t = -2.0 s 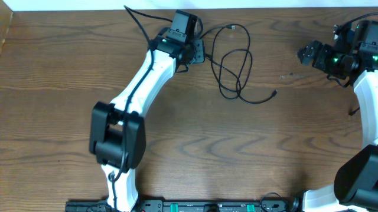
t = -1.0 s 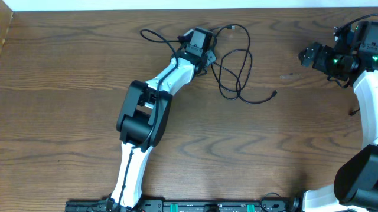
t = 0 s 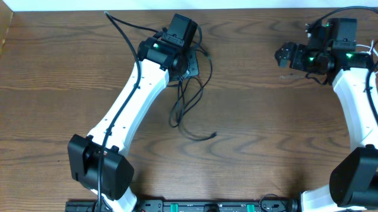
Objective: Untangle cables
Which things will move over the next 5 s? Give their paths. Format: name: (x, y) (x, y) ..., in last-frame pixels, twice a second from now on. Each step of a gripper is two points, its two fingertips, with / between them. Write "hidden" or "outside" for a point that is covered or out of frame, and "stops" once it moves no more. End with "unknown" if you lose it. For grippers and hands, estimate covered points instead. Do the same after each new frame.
long black cable: (191, 94) (196, 110) (195, 110) (195, 109) (194, 109) (194, 109) (189, 110) (186, 110) (185, 111) (190, 112) (196, 108)
robot's left gripper: (185, 70)/(186, 70) (186, 90)/(196, 89) (159, 91)/(172, 90) (159, 84)/(167, 83) (163, 88)/(170, 87) (159, 97)/(167, 96) (159, 102)/(167, 101) (162, 111)/(165, 110) (153, 107)/(154, 107) (174, 111)/(175, 111) (185, 107)/(186, 106)
robot's right gripper: (276, 54)/(302, 60) (271, 54)/(297, 59) (250, 61)/(275, 63) (216, 85)/(228, 87) (208, 92)/(218, 94) (207, 101)/(225, 103) (194, 112)/(212, 111) (187, 110)/(205, 108) (187, 109)/(205, 108) (186, 110)/(205, 108) (188, 103)/(206, 103)

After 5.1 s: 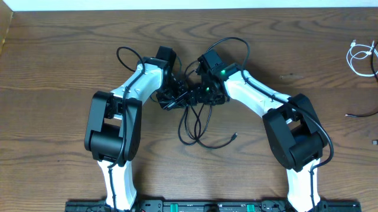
long black cable: (197, 107) (195, 104) (193, 101) (195, 96) (213, 84) (250, 70) (304, 61) (361, 55) (357, 66) (357, 94) (357, 94)
robot's left gripper: (185, 106)/(186, 106) (186, 101)/(186, 100) (179, 97)/(180, 96) (168, 91)/(169, 91) (130, 98)/(131, 98) (117, 78)/(118, 77) (111, 54)/(112, 54) (141, 59)/(142, 59) (156, 63)/(157, 62) (155, 62)/(158, 62) (137, 61)/(167, 56)
robot's right gripper: (187, 101)/(205, 101) (185, 102)/(202, 101) (180, 97)/(192, 97) (183, 107)/(183, 107) (211, 94)/(211, 94) (247, 57)/(247, 57) (314, 37)/(314, 37) outside outside outside (333, 50)/(371, 50)

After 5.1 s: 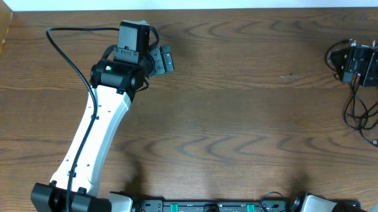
robot's left gripper: (137, 61)/(167, 56) (137, 61)/(168, 56) (137, 61)/(168, 56) (137, 61)/(168, 56) (137, 61)/(168, 56) (137, 61)/(168, 55) (137, 61)/(168, 56) (137, 61)/(168, 56) (130, 60)/(161, 54) (117, 70)/(149, 63) (94, 70)/(127, 64)
robot's right gripper: (333, 55)/(371, 55) (328, 67)/(364, 68) (327, 68)/(363, 70) (325, 67)/(363, 64) (288, 86)/(329, 71) (278, 114)/(315, 104) (276, 121)/(310, 114) stops

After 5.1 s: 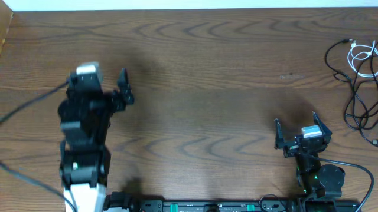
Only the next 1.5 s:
robot's left gripper: (91, 76)/(124, 73) (101, 111)/(133, 111) (103, 121)/(134, 120) (102, 122)/(133, 120)

